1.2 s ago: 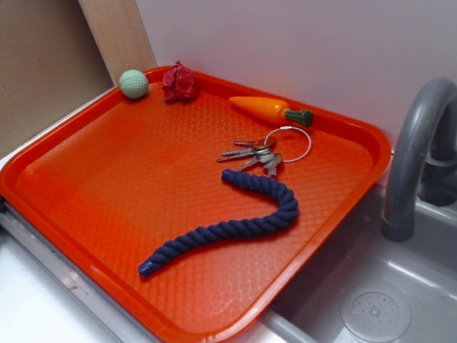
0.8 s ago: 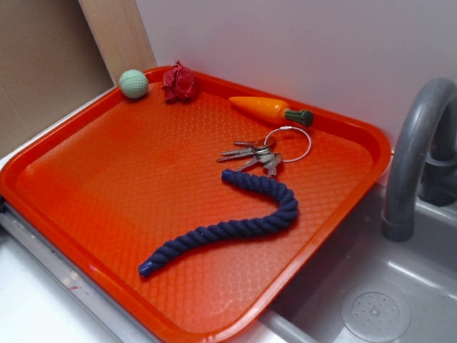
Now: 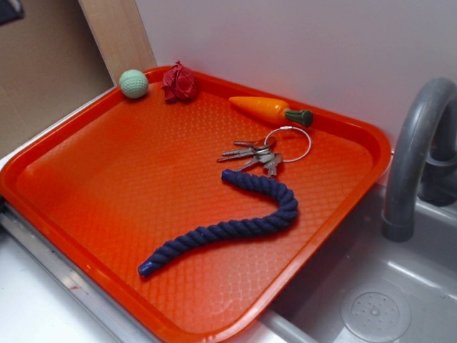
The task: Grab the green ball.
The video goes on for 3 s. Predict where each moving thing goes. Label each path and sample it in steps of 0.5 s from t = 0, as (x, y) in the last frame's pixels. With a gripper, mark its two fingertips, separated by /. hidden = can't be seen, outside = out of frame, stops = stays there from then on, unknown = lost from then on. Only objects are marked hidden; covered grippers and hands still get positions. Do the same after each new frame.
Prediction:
green golf ball: (134, 84) (134, 84) (134, 84) (134, 84) (136, 83) (139, 83) (130, 70)
robot's right gripper: outside/(3, 18) (22, 61)/(60, 27) (81, 71)/(111, 39) (98, 78)/(123, 48) (111, 92)/(135, 64) (134, 96)/(154, 73) (126, 79)/(144, 64)

